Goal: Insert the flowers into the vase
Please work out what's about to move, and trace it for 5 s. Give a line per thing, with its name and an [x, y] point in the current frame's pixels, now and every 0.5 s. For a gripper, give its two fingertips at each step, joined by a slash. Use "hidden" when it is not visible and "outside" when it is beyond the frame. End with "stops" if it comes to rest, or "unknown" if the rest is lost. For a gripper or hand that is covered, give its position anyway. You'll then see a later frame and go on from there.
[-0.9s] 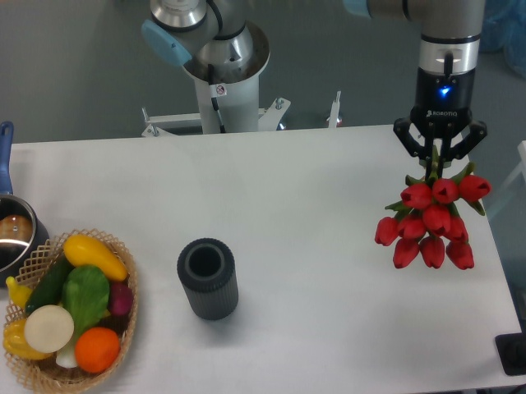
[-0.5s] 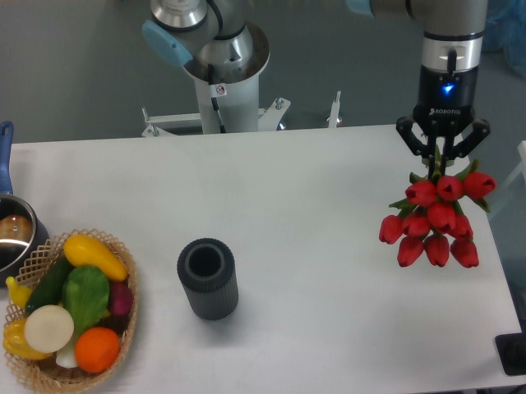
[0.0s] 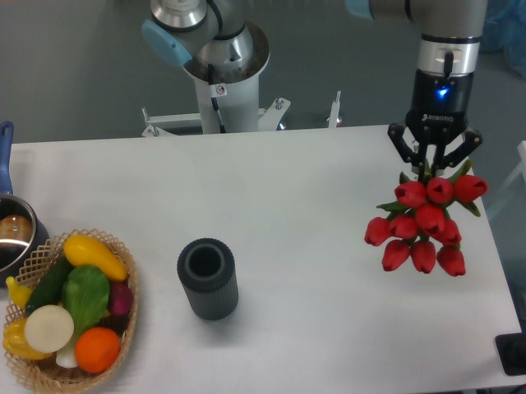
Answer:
red tulip bouquet: [427, 217] [387, 227] [322, 222] [257, 196] [206, 176] [180, 169] [179, 173] [185, 182] [190, 190] [193, 199] [201, 213]
gripper: [430, 189]/[419, 188] [398, 207]/[387, 204] [331, 234]/[320, 229] [267, 236]/[258, 228] [226, 230]/[218, 221] [194, 228]/[188, 219] [189, 229]/[182, 220] [197, 231]/[190, 222] [198, 239]/[191, 230] [198, 244]/[191, 235] [205, 255]/[198, 246]

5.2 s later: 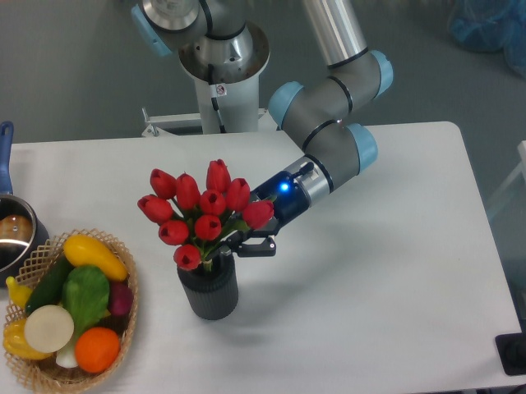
red tulip bouquet: [205, 220] [208, 225] [211, 231] [214, 232] [225, 233] [234, 236] [224, 243] [190, 248] stops
gripper: [207, 259]/[200, 250] [209, 262]/[202, 254] [213, 266]/[206, 257] [214, 267]/[207, 259] [217, 270]/[206, 257] [220, 271]/[206, 253] [228, 274]/[204, 244] [235, 276]/[203, 236] [265, 263]/[230, 226] [346, 221]/[300, 195] [448, 171]/[395, 161]

